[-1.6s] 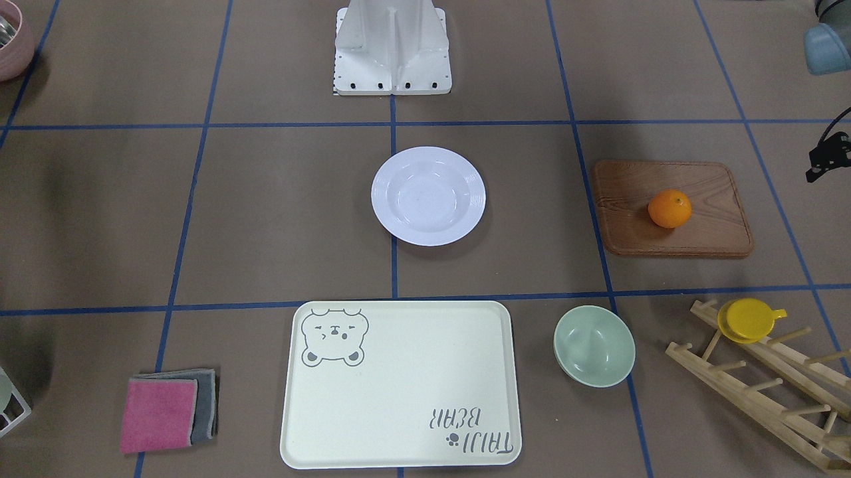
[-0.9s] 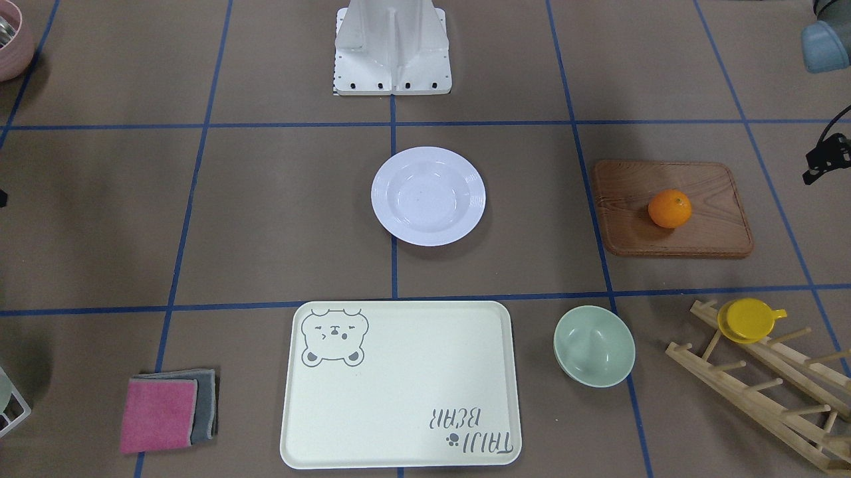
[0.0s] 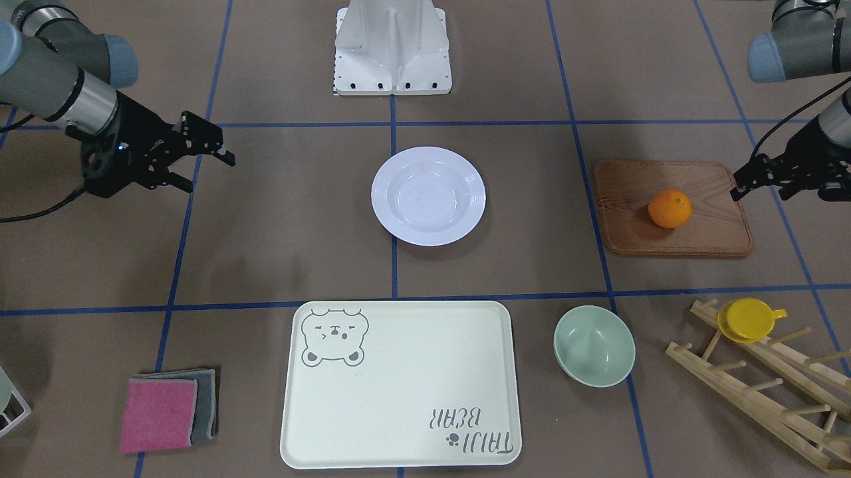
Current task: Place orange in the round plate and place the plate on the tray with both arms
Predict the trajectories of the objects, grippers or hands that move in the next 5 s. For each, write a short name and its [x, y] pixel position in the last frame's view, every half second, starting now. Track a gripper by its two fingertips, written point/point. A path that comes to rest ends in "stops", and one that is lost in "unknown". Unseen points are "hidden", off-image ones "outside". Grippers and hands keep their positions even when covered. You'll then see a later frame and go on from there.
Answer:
orange: [670, 208] [670, 208] [670, 208] [670, 208] [669, 208] [667, 208] [661, 209] [617, 213] [541, 204] [467, 182] [453, 187]
robot's left gripper: [781, 197]/[735, 197] [734, 200]/[690, 202] [707, 200]/[664, 203] [700, 207]/[658, 210] [688, 217]/[648, 220] [684, 217]/[649, 219] [676, 217]/[646, 219] [637, 222]/[604, 225] [551, 209]/[519, 215] [485, 187]/[452, 192] [463, 185]/[430, 190]
robot's right gripper: [235, 163]/[195, 188] [312, 141]/[276, 166] [356, 123]/[324, 147] [361, 122]/[329, 146] [362, 122]/[330, 146] [362, 122]/[330, 146] [366, 126]/[335, 151] [379, 155]/[350, 176] [382, 196]/[352, 212] [388, 206]/[358, 219] [394, 197]/[364, 210]

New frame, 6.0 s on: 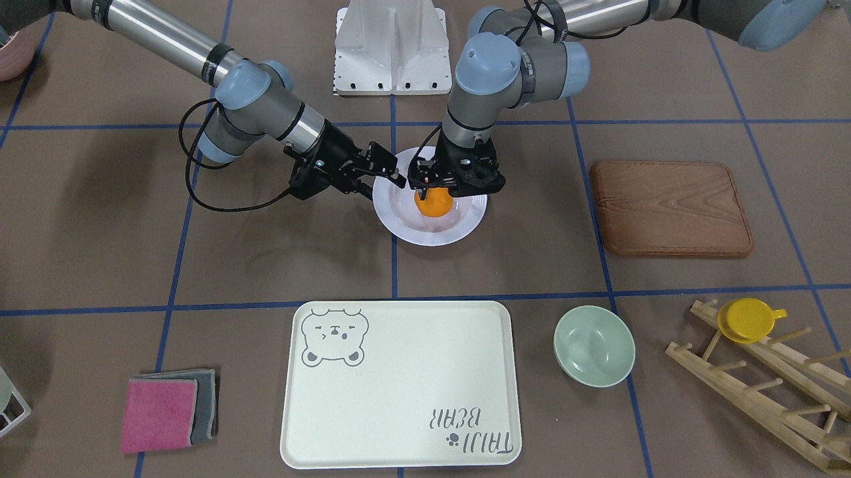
orange: [433, 199] [448, 194] [455, 195] [463, 196] [467, 220] [468, 266] [458, 322] [443, 356] [431, 367] [421, 375] [420, 375]
white round plate: [429, 195] [437, 195] [443, 193] [449, 192] [451, 213] [449, 257] [440, 311] [426, 344] [416, 355] [409, 362] [410, 362]
robot's left gripper: [466, 191]/[426, 196] [484, 191]/[441, 193] [500, 190]/[457, 191] [514, 188]/[471, 188] [521, 188]/[478, 189] [587, 200]/[543, 197] [677, 217]/[629, 211] [709, 220]/[660, 213] [714, 219]/[666, 213] [720, 219]/[672, 212] [764, 219]/[714, 211]
robot's right gripper: [404, 185]/[376, 198] [405, 184]/[383, 194] [403, 184]/[395, 188] [406, 177]/[405, 177] [411, 173]/[410, 174] [404, 206]/[403, 207] [403, 272]/[403, 272] [387, 309]/[386, 309] [386, 319]/[373, 316] [350, 282]/[304, 280] [272, 241]/[212, 245]

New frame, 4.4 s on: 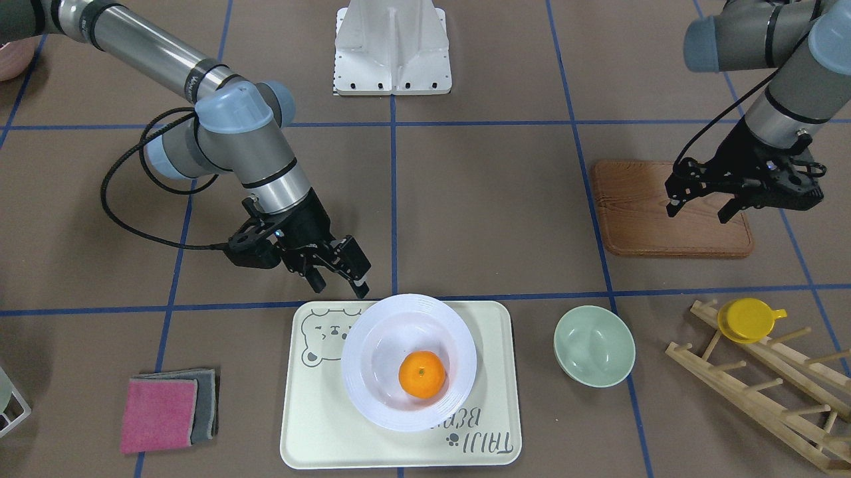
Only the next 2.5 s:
robot's left gripper: [718, 219]/[670, 212] [745, 219]/[696, 212] [836, 212]/[782, 203] outside/[812, 187] outside/[804, 171] outside/[805, 169]
robot's right gripper: [365, 297]/[327, 292] [294, 244]/[237, 246] [145, 252]/[76, 265] outside outside outside

